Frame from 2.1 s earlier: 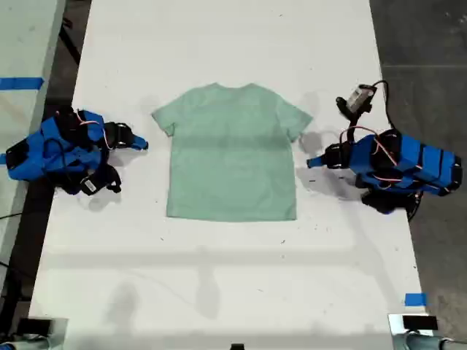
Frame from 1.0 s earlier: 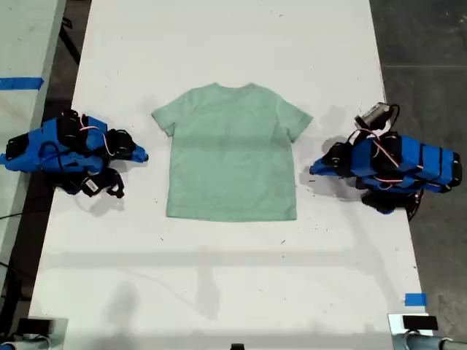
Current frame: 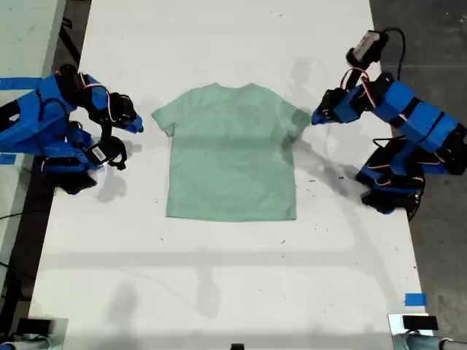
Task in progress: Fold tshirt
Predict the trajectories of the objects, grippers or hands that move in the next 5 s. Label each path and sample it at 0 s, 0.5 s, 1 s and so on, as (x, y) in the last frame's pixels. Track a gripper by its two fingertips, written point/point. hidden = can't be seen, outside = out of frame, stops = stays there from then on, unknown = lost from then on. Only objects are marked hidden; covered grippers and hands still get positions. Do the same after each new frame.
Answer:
left gripper: (143, 129)/(139, 131) (143, 122)/(139, 123) (142, 114)/(138, 116) (142, 109)/(138, 110) (142, 110)/(138, 110) (143, 110)/(138, 111) (143, 111)/(139, 112) (144, 112)/(139, 113) (146, 114)/(140, 114) (158, 114)/(148, 113) (177, 113)/(159, 110)
right gripper: (312, 122)/(314, 123) (302, 121)/(311, 122) (293, 120)/(307, 122) (283, 118)/(301, 121) (270, 116)/(283, 118) (257, 113)/(265, 116) (241, 116)/(249, 119) (221, 123)/(248, 127) (244, 125)/(276, 128) (262, 134)/(292, 137) (266, 139)/(295, 142)

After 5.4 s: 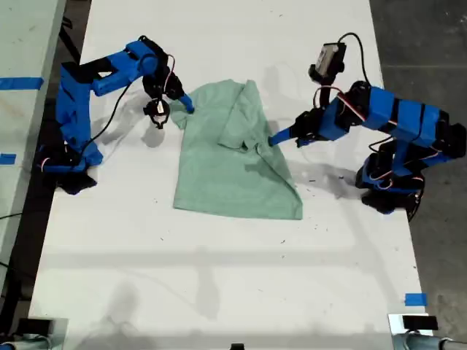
green t-shirt: (230, 154) (222, 148) (218, 146) (220, 148) (223, 150) (224, 151) (224, 151) (226, 151) (233, 153) (231, 153) (228, 152)
left gripper: (193, 112)/(168, 108) (178, 104)/(166, 103) (173, 103)/(166, 103) (184, 113)/(167, 110) (194, 123)/(168, 118) (190, 150)/(160, 144) (187, 164)/(156, 161) stops
right gripper: (269, 143)/(298, 147) (271, 144)/(299, 147) (272, 145)/(300, 149) (274, 146)/(302, 150) (276, 147)/(304, 151) (279, 154)/(306, 156) (279, 167)/(305, 166) (279, 178)/(298, 175) (288, 175)/(292, 175) (272, 171)/(277, 172) (272, 172)/(284, 172)

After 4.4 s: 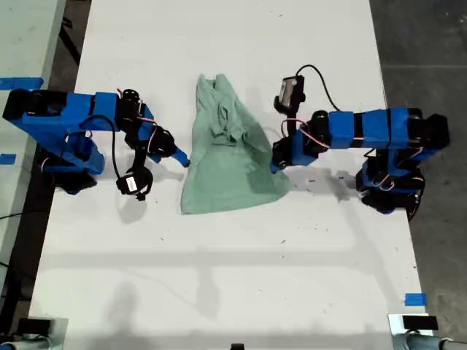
green t-shirt: (231, 153) (228, 152) (225, 151) (223, 149) (223, 149) (223, 149) (219, 148) (215, 149) stops
left gripper: (188, 165)/(158, 162) (187, 166)/(158, 162) (186, 167)/(157, 163) (185, 168)/(156, 163) (190, 168)/(161, 164) (204, 178)/(176, 173) (193, 183)/(189, 183) (187, 176)/(184, 176) (192, 174)/(189, 175) (213, 180)/(210, 181) (225, 182)/(205, 177)
right gripper: (272, 171)/(276, 172) (272, 172)/(282, 172) (271, 172)/(289, 173) (271, 172)/(296, 173) (309, 169)/(312, 171) (309, 169)/(312, 172) (308, 172)/(311, 174) (307, 174)/(310, 176) stops

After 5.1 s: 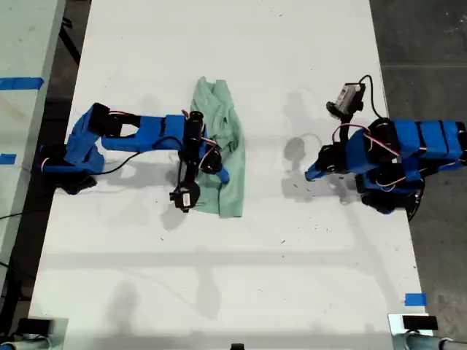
green t-shirt: (215, 149) (215, 149) (215, 149) (215, 149) (215, 149) (215, 149) (215, 149) (215, 148) (215, 154) (216, 180) (217, 176)
left gripper: (227, 182)/(203, 176) (208, 163)/(175, 156) (171, 163)/(151, 158) (151, 163)/(138, 161) (168, 167)/(148, 163) (193, 172)/(163, 164) (208, 182)/(184, 177) (212, 188)/(198, 186) (206, 196)/(203, 196) (195, 221)/(191, 220) (202, 208)/(198, 209)
right gripper: (305, 176)/(308, 179) (305, 176)/(308, 179) (305, 176)/(308, 179) (304, 176)/(307, 179) (275, 178)/(287, 179) (239, 182)/(262, 179) (227, 194)/(249, 190) (228, 201)/(241, 198) (235, 207)/(239, 208) (242, 224)/(246, 225) (234, 198)/(238, 201)

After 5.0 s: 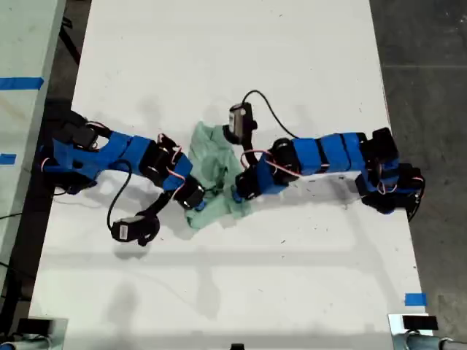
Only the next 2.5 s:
green t-shirt: (217, 176) (213, 142) (212, 137) stops
left gripper: (202, 208)/(198, 209) (202, 133)/(199, 134) (205, 115)/(176, 113) (184, 109)/(161, 108) (161, 136)/(151, 137) (157, 151)/(155, 154)
right gripper: (234, 198)/(238, 201) (231, 133)/(234, 135) (218, 132)/(244, 130) (240, 128)/(268, 128) (278, 149)/(293, 152) (301, 173)/(303, 176)

